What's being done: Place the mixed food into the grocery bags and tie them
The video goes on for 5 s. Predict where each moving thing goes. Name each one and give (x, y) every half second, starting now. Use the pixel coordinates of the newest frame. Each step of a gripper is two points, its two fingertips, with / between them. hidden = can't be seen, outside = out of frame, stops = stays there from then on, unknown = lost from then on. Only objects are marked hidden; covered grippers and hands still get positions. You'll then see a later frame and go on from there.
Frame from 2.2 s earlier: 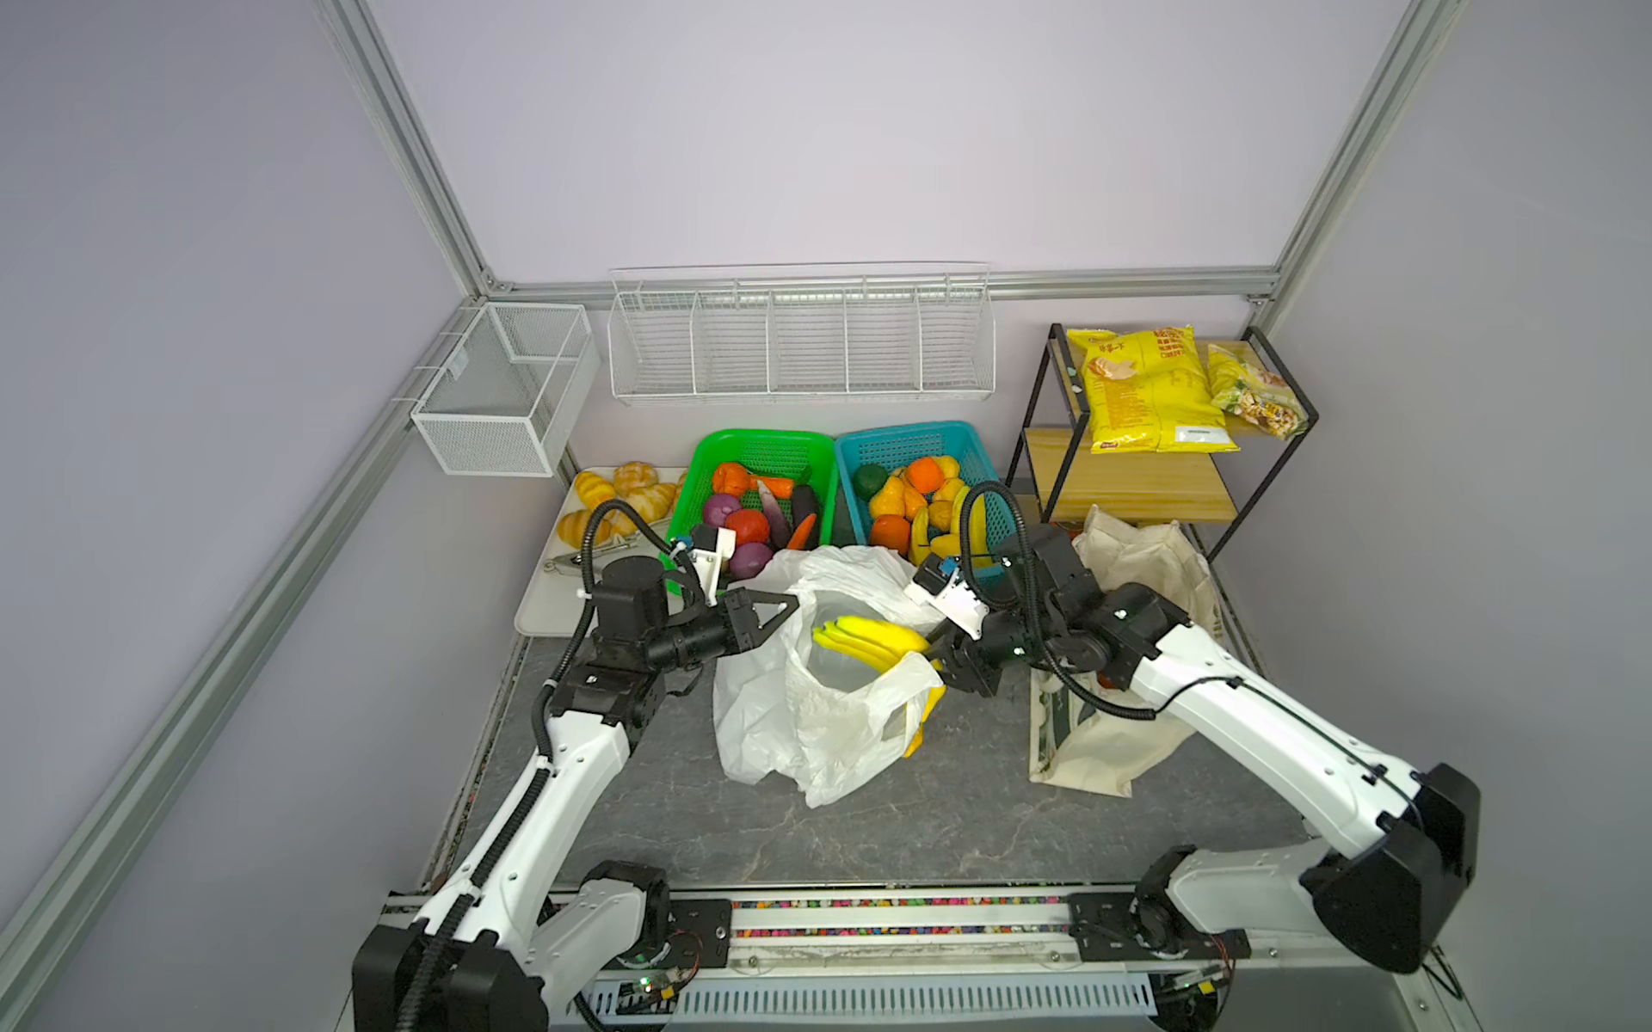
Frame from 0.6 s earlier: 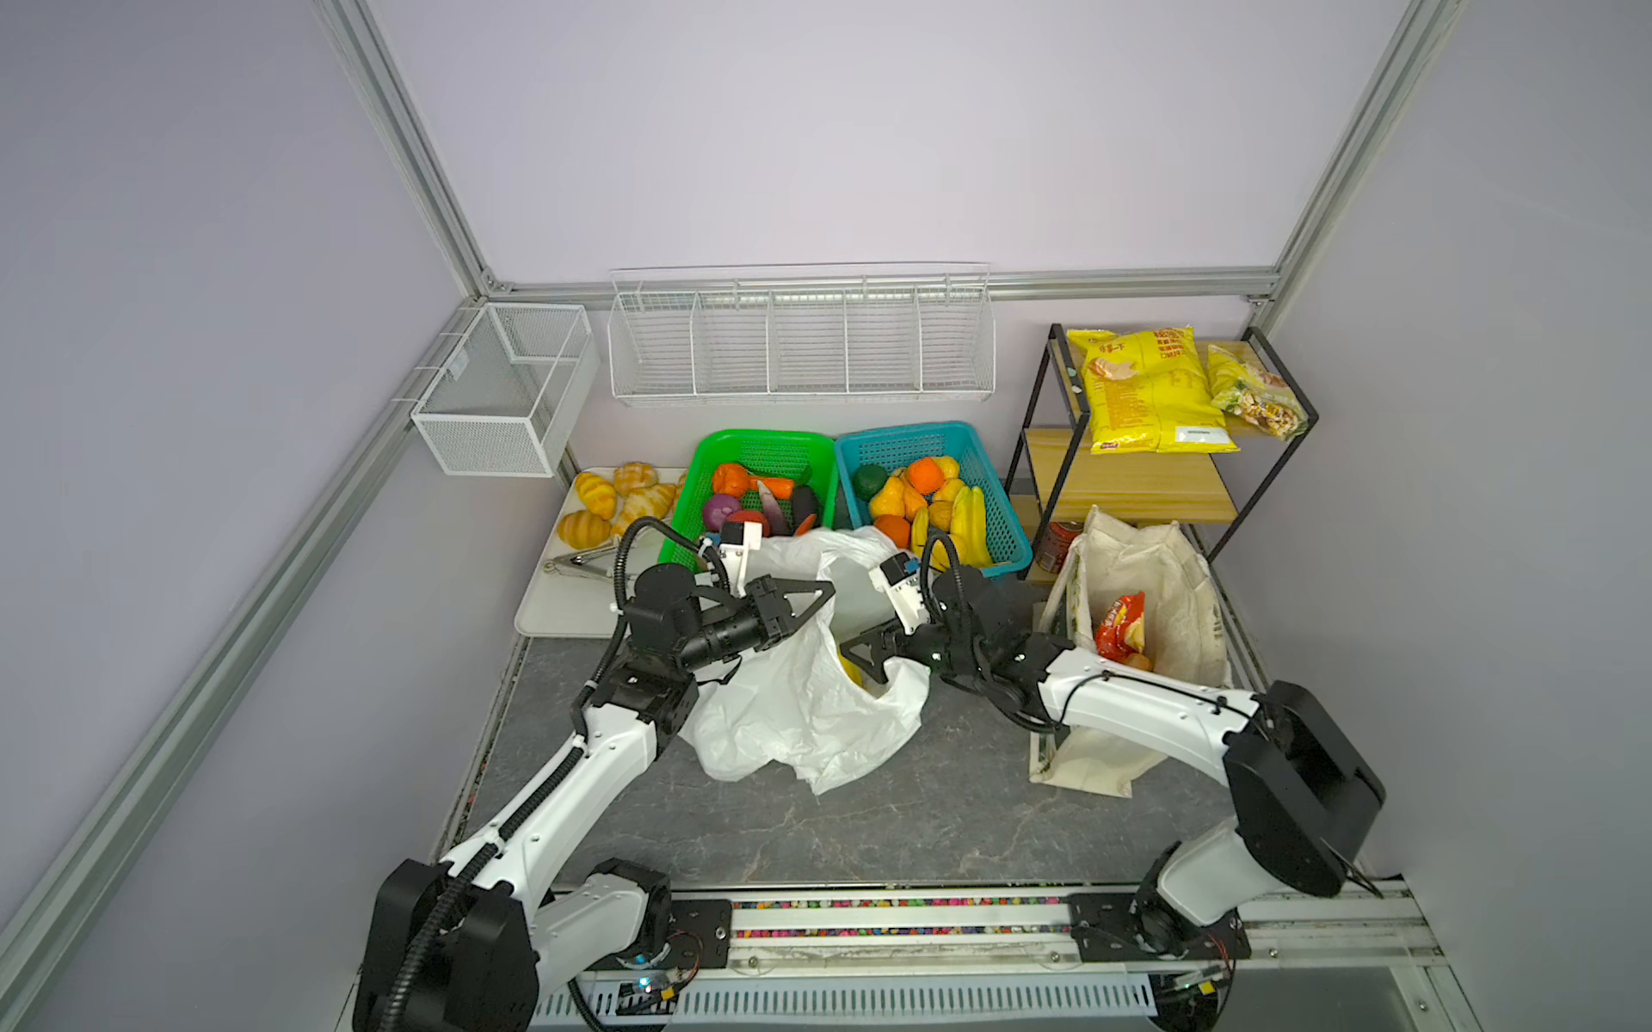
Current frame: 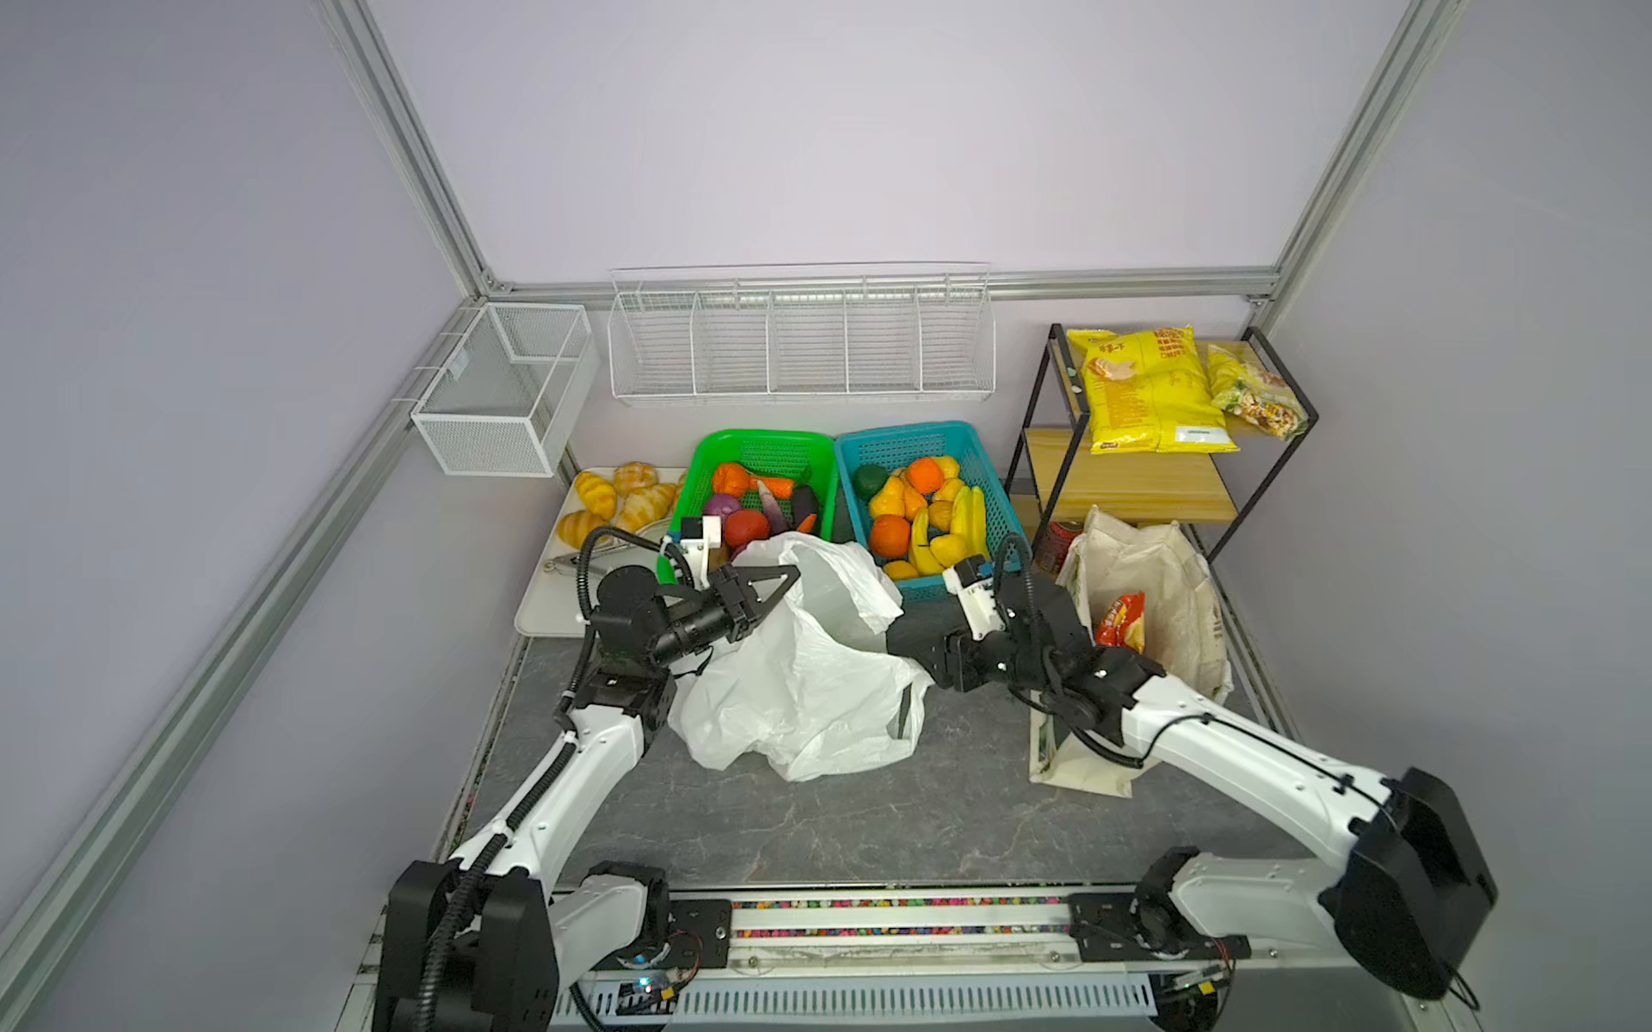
robot's left gripper: (796, 574)/(796, 573) (797, 576)/(797, 576) (776, 574)/(777, 573) (733, 584)/(734, 583) (724, 598)/(725, 597) stops
robot's right gripper: (909, 648)/(939, 637) (873, 682)/(902, 676) (882, 665)/(884, 664) (882, 647)/(893, 638) (937, 563)/(986, 542) (927, 550)/(968, 522) (930, 558)/(969, 532) (930, 558)/(963, 535) (930, 557)/(961, 533) (944, 559)/(962, 543) (942, 530)/(963, 516)

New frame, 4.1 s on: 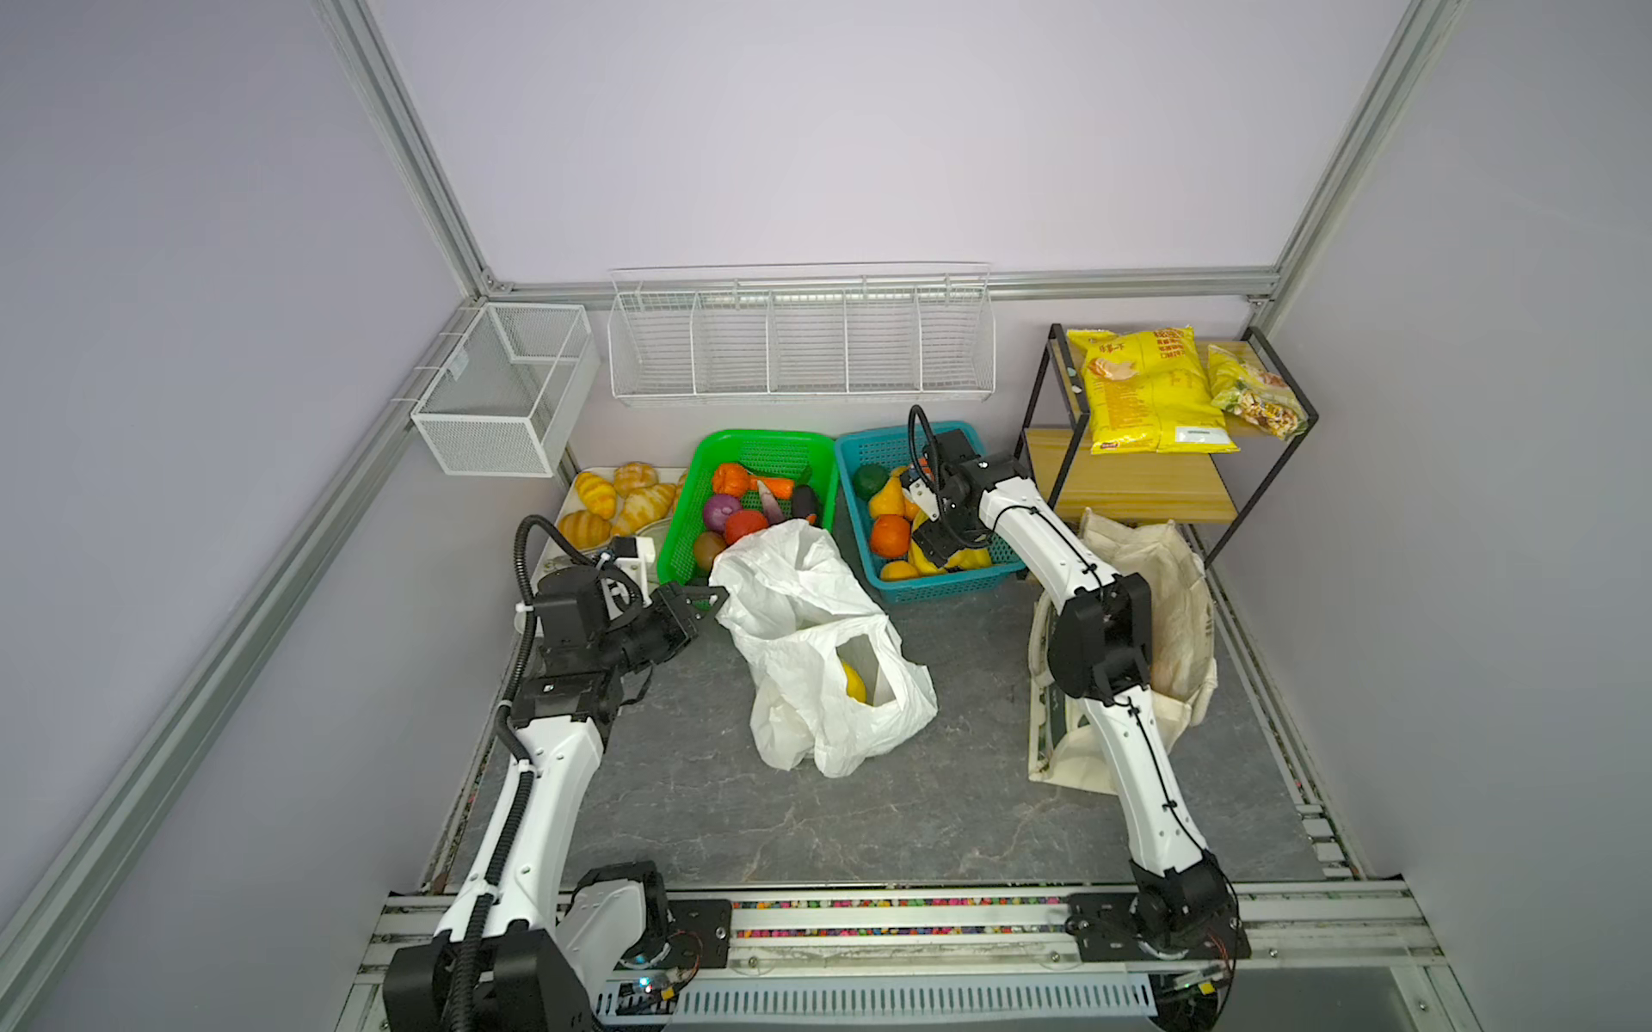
yellow lemon: hidden hidden hidden (916, 645) (889, 649) (863, 654) hidden hidden hidden hidden hidden
robot's left gripper: (724, 594)/(725, 593) (724, 594)/(725, 593) (725, 595)/(726, 594) (727, 593)/(728, 592) (763, 605)/(764, 604) (763, 601)/(764, 600) (738, 596)/(739, 595) (728, 599)/(729, 598) (698, 603)/(699, 602) stops
robot's right gripper: (931, 557)/(961, 533) (943, 560)/(962, 544) (942, 525)/(963, 510) (918, 651)/(933, 633) (863, 683)/(874, 660) (833, 671)/(860, 648) (884, 659)/(915, 623) (930, 574)/(975, 557) (904, 543)/(945, 534) (875, 536)/(910, 529) (871, 527)/(908, 518)

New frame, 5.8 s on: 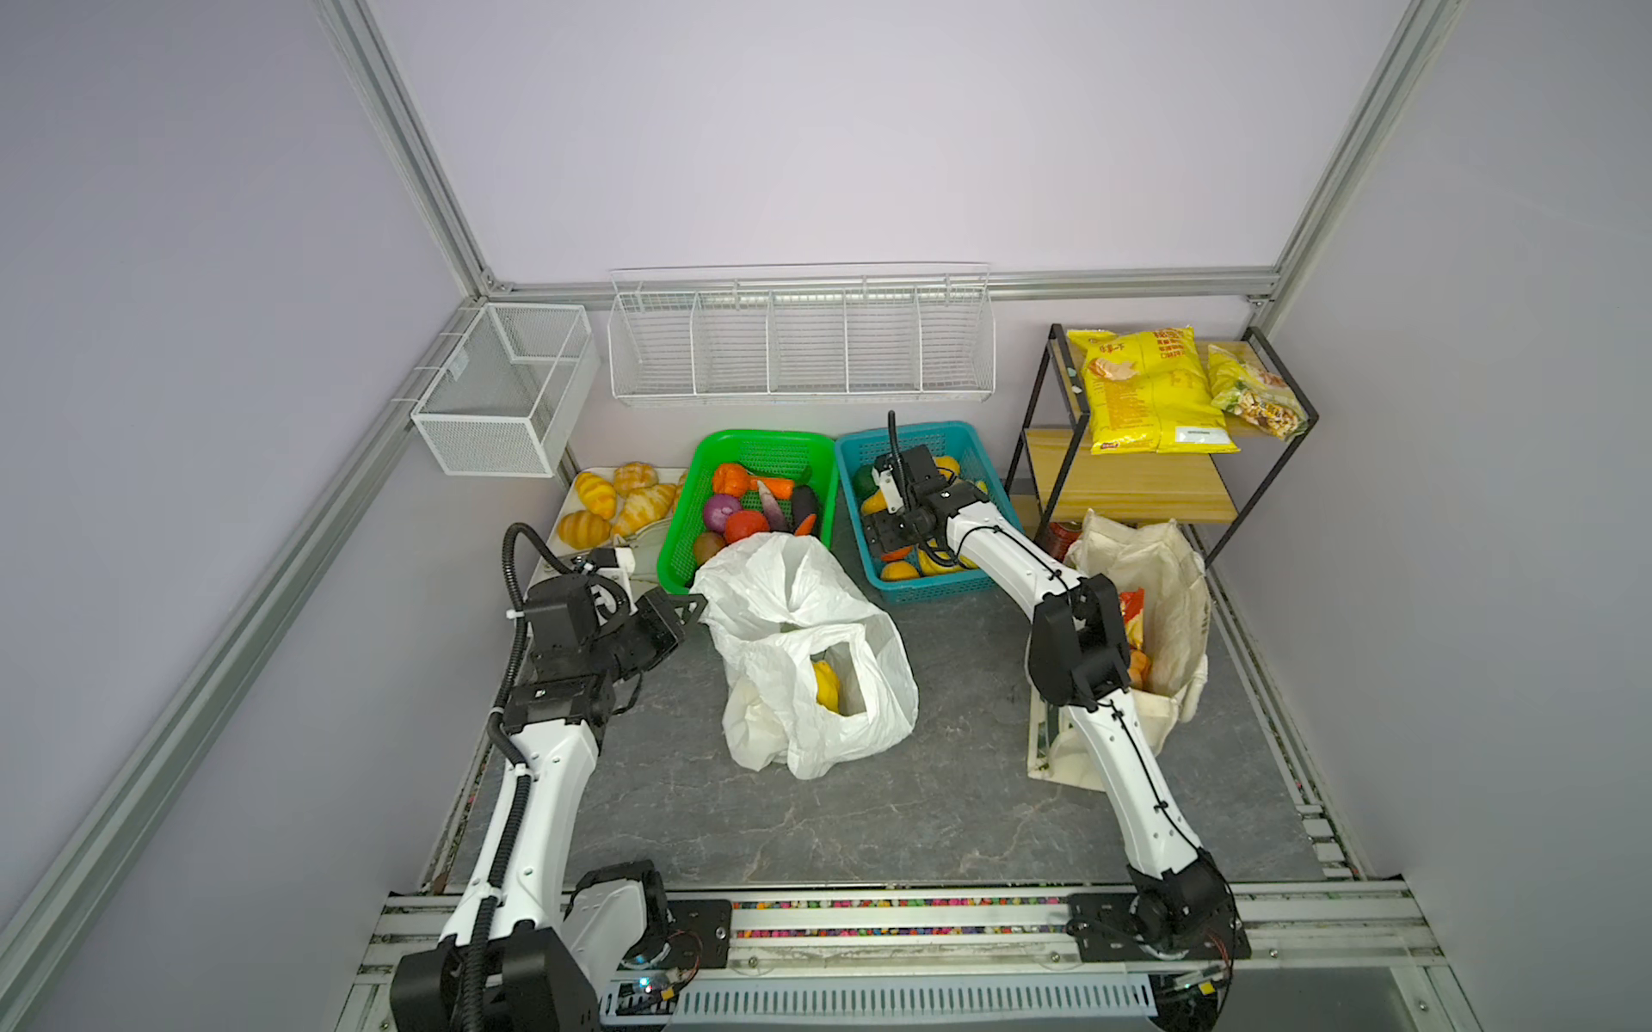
large orange: (891, 542) (891, 540) (907, 517) (933, 565) (893, 666) hidden (852, 676) (850, 684) stops
robot's right gripper: (868, 537)/(911, 523) (878, 540)/(905, 531) (891, 508)/(920, 499) (927, 571)/(957, 557) (871, 676)/(892, 652) (809, 664)/(839, 641) (846, 651)/(883, 616) (899, 615)/(938, 583) (915, 541)/(965, 530) (891, 555)/(932, 548) (882, 573)/(924, 566)

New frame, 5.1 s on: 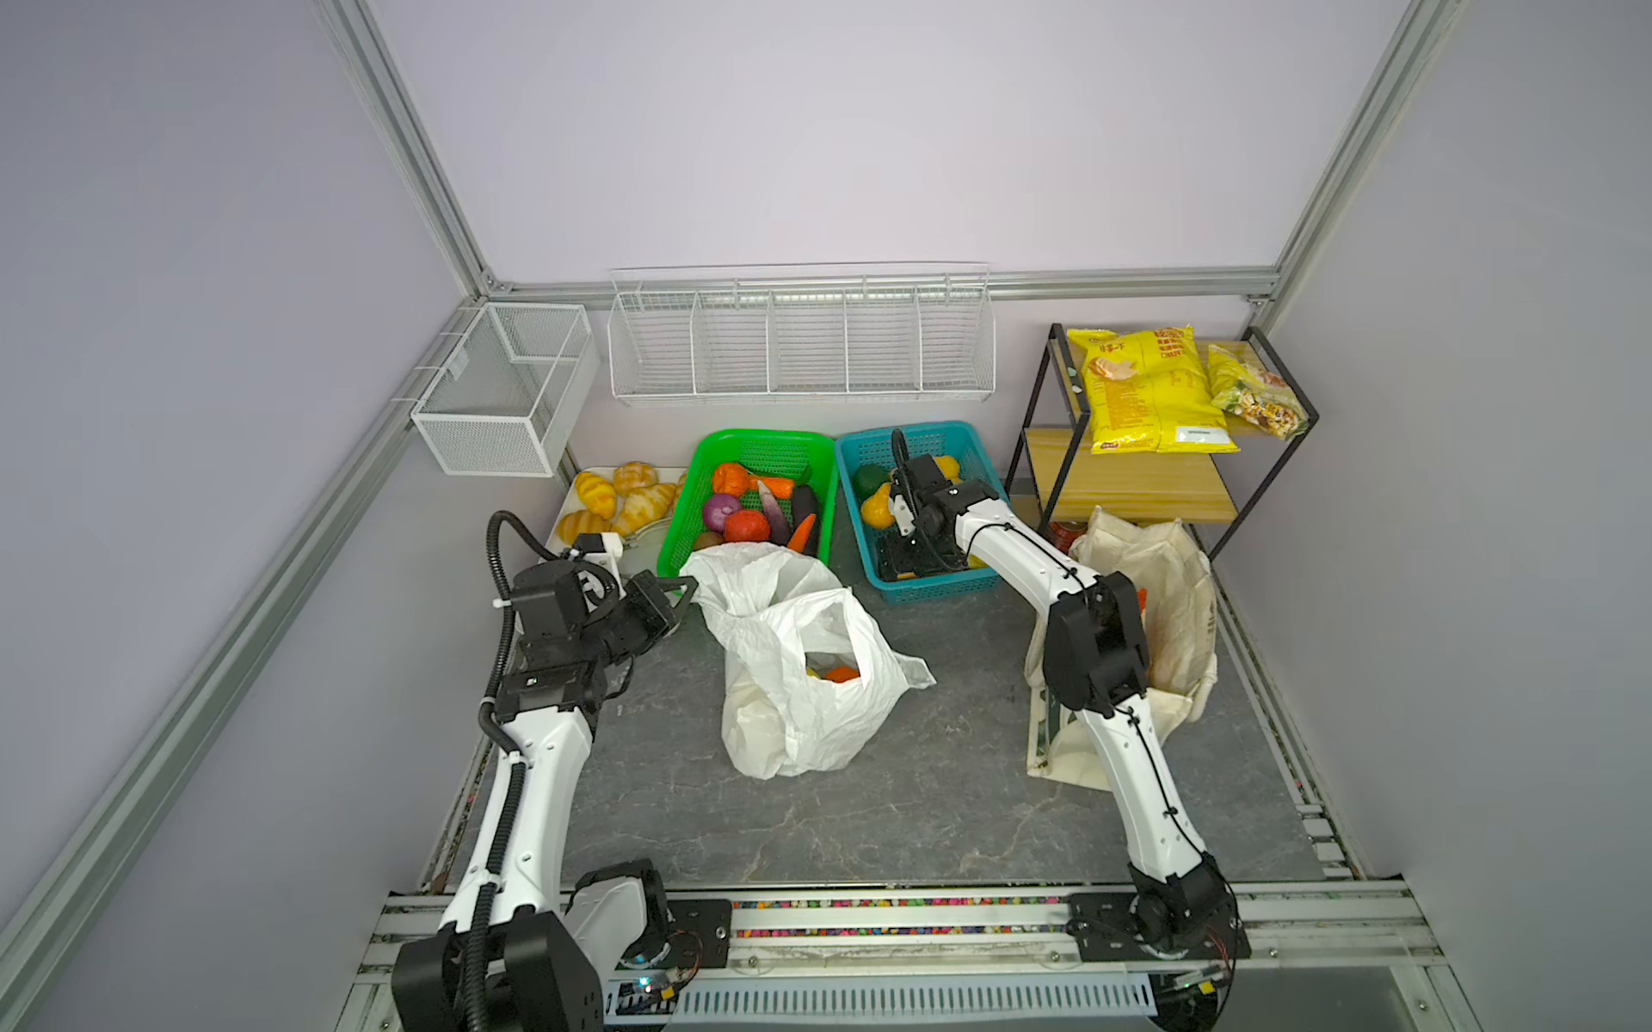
large orange: (839, 681) (839, 681) (839, 681) (841, 689) (846, 706) (857, 707) hidden (852, 699) (849, 707) (858, 700) (865, 707)
small yellow-orange mango: (898, 570) hidden hidden (897, 579) (844, 671) hidden hidden hidden hidden hidden hidden
robot's left gripper: (693, 584)/(694, 583) (693, 585)/(694, 584) (693, 582)/(694, 580) (701, 579)/(701, 577) (730, 583)/(730, 582) (734, 583)/(735, 582) (734, 577)/(735, 576) (734, 574)/(735, 574) (734, 574)/(735, 573) (712, 573)/(731, 558) (782, 596)/(823, 635)
robot's right gripper: (882, 573)/(923, 566) (887, 578)/(916, 573) (893, 540)/(923, 536) (901, 589)/(927, 578) (823, 686)/(839, 662) (802, 680)/(819, 654) (812, 706)/(839, 661) (842, 685)/(874, 620) (806, 652)/(842, 582) (845, 584)/(847, 581) (854, 569)/(856, 568)

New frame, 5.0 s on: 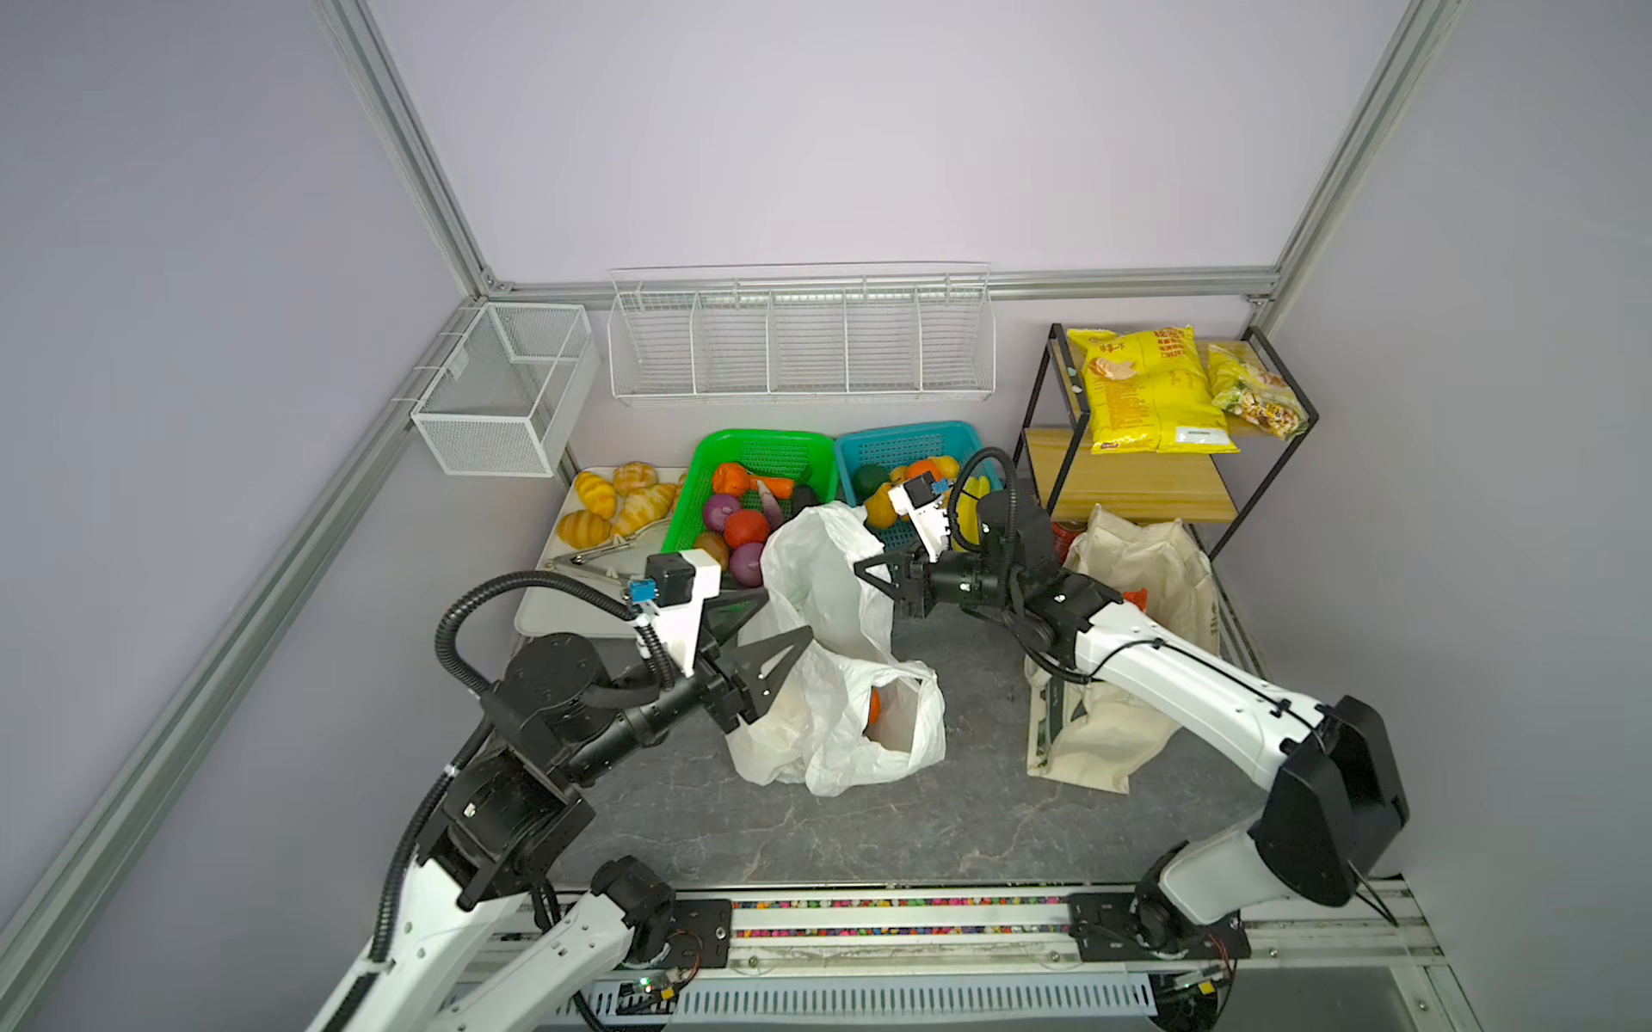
white plastic bag: (834, 655) (842, 655) (840, 644) (863, 659) (855, 665) (860, 674) (863, 675) (869, 672) (883, 649) stops
robot's left gripper: (769, 593)/(810, 628) (870, 645)/(898, 690) (758, 570)/(761, 571) (756, 549)/(775, 548) (684, 560)/(736, 572) (730, 571)/(784, 619) (757, 584)/(798, 638) (797, 611)/(798, 613) (810, 543)/(812, 544) stops
robot's right gripper: (854, 569)/(855, 568) (857, 572)/(858, 571) (932, 562)/(933, 561) (965, 590)/(967, 588) (961, 574)/(964, 572) (956, 571)/(958, 570) (945, 572)/(947, 571) (956, 565)/(958, 564) (990, 540)/(1023, 526) (884, 588)/(929, 526) (776, 639)/(816, 577)

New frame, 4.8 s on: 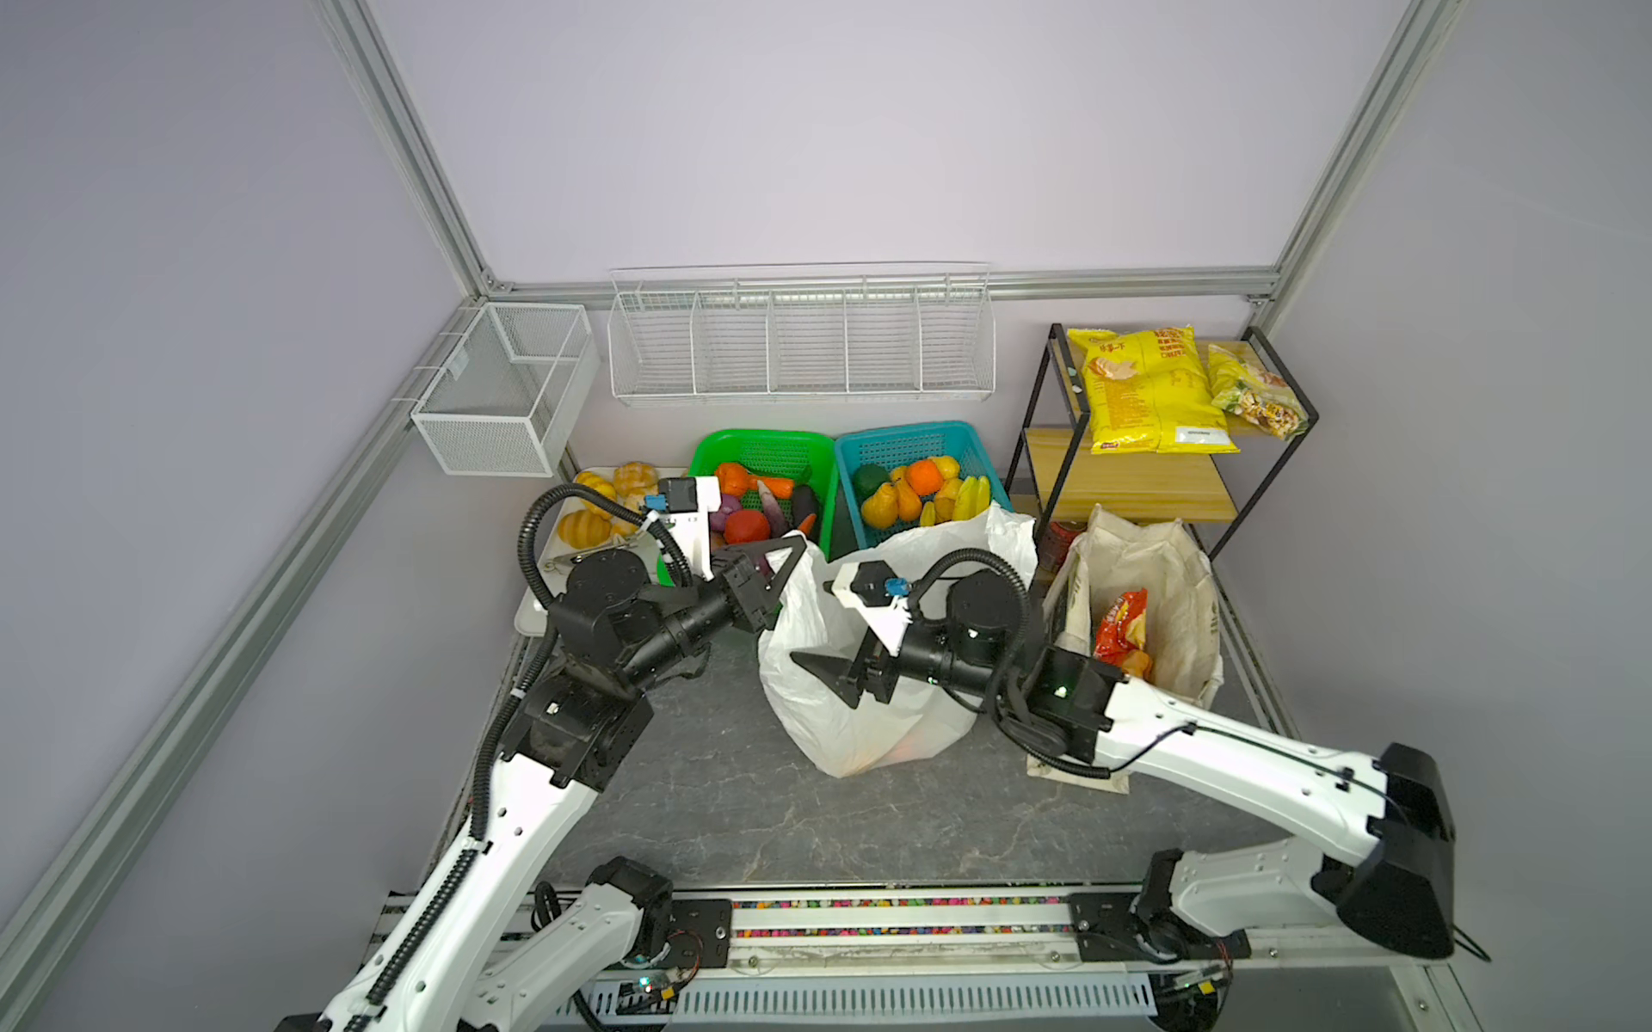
robot's left gripper: (799, 541)/(800, 541) (800, 544)/(801, 544) (796, 538)/(804, 540) (795, 549)/(828, 571) (822, 559)/(823, 560) (820, 562)/(821, 562) (816, 561)/(818, 561) (817, 555)/(819, 555) (808, 551)/(809, 551) (786, 535)/(788, 536) (783, 535)/(785, 535)
robot's right gripper: (792, 654)/(825, 587) (787, 593)/(836, 540) (809, 608)/(810, 605) (821, 627)/(821, 624) (822, 645)/(849, 588) (778, 619)/(831, 569) (795, 615)/(836, 590) (787, 608)/(843, 560) (792, 633)/(828, 592) (851, 589)/(897, 524) (955, 613)/(1000, 574)

